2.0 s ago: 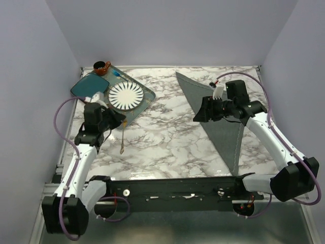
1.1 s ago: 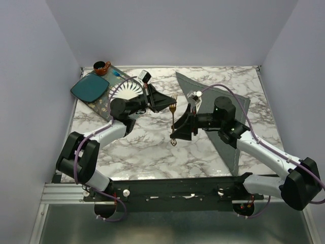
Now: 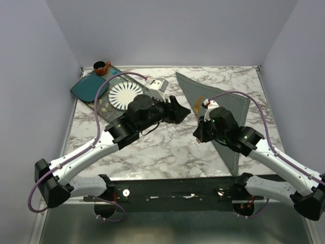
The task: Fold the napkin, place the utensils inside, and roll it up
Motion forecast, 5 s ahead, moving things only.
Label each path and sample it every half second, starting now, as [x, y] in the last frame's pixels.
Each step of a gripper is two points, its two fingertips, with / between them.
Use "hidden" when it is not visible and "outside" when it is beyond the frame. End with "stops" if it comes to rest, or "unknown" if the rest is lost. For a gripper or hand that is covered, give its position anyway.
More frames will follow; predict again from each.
gold fork: [198, 117] [199, 118] [198, 117] [198, 116] [196, 115] [196, 120] [197, 120] [198, 110] [203, 103] [203, 107] [203, 112]
robot's left gripper: [179, 107]/[189, 109] [187, 107]/[200, 112] [197, 107]/[203, 110] [199, 108]/[202, 109] [197, 102]/[199, 103] [200, 107]/[201, 107] [199, 107]/[200, 107] [158, 89]/[169, 89] [149, 107]/[161, 105] [151, 108]/[163, 107] [152, 108]/[163, 107]
robot's right gripper: [195, 133]/[195, 133] [195, 134]/[195, 134] [194, 133]/[194, 133] [189, 136]/[194, 135] [196, 128]/[206, 124] [193, 125]/[197, 123] [193, 126]/[193, 126] [197, 118]/[197, 118] [204, 106]/[204, 106] [204, 112]/[204, 112] [204, 115]/[204, 115]

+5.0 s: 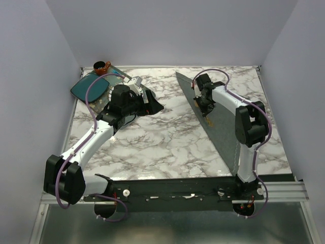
robot's left gripper: [152, 108]/[163, 107] [152, 108]/[164, 107] [152, 109]/[164, 108] [153, 109]/[164, 108] [160, 112]/[169, 110] [172, 96]/[176, 94] [179, 83]/[181, 80] [174, 81]/[178, 76] [174, 79]/[177, 75] [175, 79]/[176, 75] [176, 78]/[176, 78]
robot's right gripper: [204, 115]/[204, 115] [204, 116]/[204, 116] [203, 117]/[204, 116] [201, 113]/[203, 112] [204, 122]/[210, 122] [206, 129]/[211, 130] [207, 124]/[212, 125] [208, 122]/[213, 123] stops

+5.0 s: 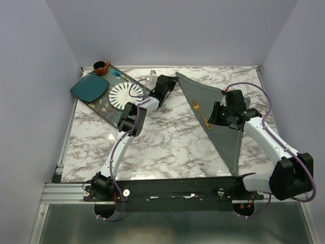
grey cloth napkin: [219, 117] [220, 117] [220, 117] [221, 119] [223, 120] stops
robot's left gripper: [176, 78]/[176, 78] [177, 77]/[177, 77] [187, 76]/[187, 76] [194, 86]/[194, 86] [207, 90]/[207, 90] [209, 101]/[209, 101] [211, 111]/[211, 111] [205, 118]/[210, 120] [198, 113]/[205, 111] [198, 122]/[205, 120] [195, 105]/[199, 102]
robot's right gripper: [209, 121]/[214, 122] [210, 121]/[214, 122] [210, 123]/[214, 125] [212, 122]/[216, 124] [213, 130]/[217, 132] [215, 130]/[218, 132] [220, 129]/[224, 132] [220, 127]/[224, 131] [214, 124]/[221, 129] [210, 126]/[216, 130] [207, 127]/[211, 130]

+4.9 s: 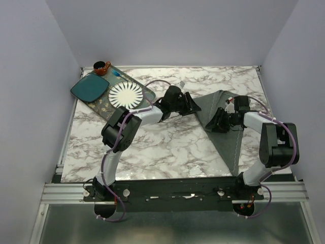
robot's left gripper: [196, 111]/[200, 109] [197, 104]/[200, 102] [196, 110]/[198, 109] [199, 121]/[199, 121] [204, 124]/[204, 124] [205, 126]/[205, 126] [211, 122]/[211, 122] [211, 127]/[211, 127] [207, 135]/[210, 134] [203, 115]/[204, 114] [204, 97]/[204, 97]
robot's right gripper: [207, 126]/[211, 130] [207, 128]/[210, 130] [212, 122]/[212, 122] [213, 122]/[213, 122] [212, 122]/[213, 122] [211, 121]/[212, 121] [212, 120]/[212, 120] [212, 127]/[213, 128] [212, 128]/[213, 128] [211, 130]/[213, 131] [211, 122]/[217, 125]

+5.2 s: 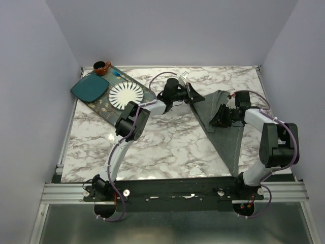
robot's left gripper: [204, 98]/[204, 98] [204, 94]/[205, 94] [208, 102]/[208, 102] [204, 103]/[204, 103] [203, 105]/[203, 105] [206, 105]/[210, 105] [223, 152]/[224, 153] [222, 163]/[222, 171] [230, 163]/[229, 170] stops
robot's right gripper: [210, 123]/[213, 125] [208, 124]/[211, 126] [214, 89]/[216, 91] [212, 91]/[213, 92] [216, 96]/[217, 97] [223, 91]/[228, 95] [239, 113]/[249, 119] [242, 115]/[252, 122] [243, 115]/[253, 122] [251, 112]/[259, 121] [258, 100]/[266, 109]

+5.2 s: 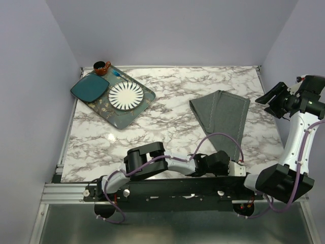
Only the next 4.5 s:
grey cloth napkin: [223, 123] [223, 121] [221, 115] [220, 112] stops
robot's left gripper: [229, 167]/[229, 168] [229, 157]/[229, 157] [225, 125]/[225, 125] [214, 107]/[214, 107] [206, 101]/[206, 101] [200, 103]/[200, 103] [197, 104]/[197, 104] [193, 106]/[196, 105] [207, 97]/[207, 97] [204, 108]/[204, 108]
robot's right gripper: [257, 100]/[265, 109] [252, 108]/[260, 116] [245, 113]/[253, 121] [237, 113]/[244, 120] [232, 113]/[239, 119] [225, 114]/[232, 120] [219, 115]/[227, 121] [219, 115]/[227, 121] [230, 120]/[236, 124] [234, 121]/[236, 123]

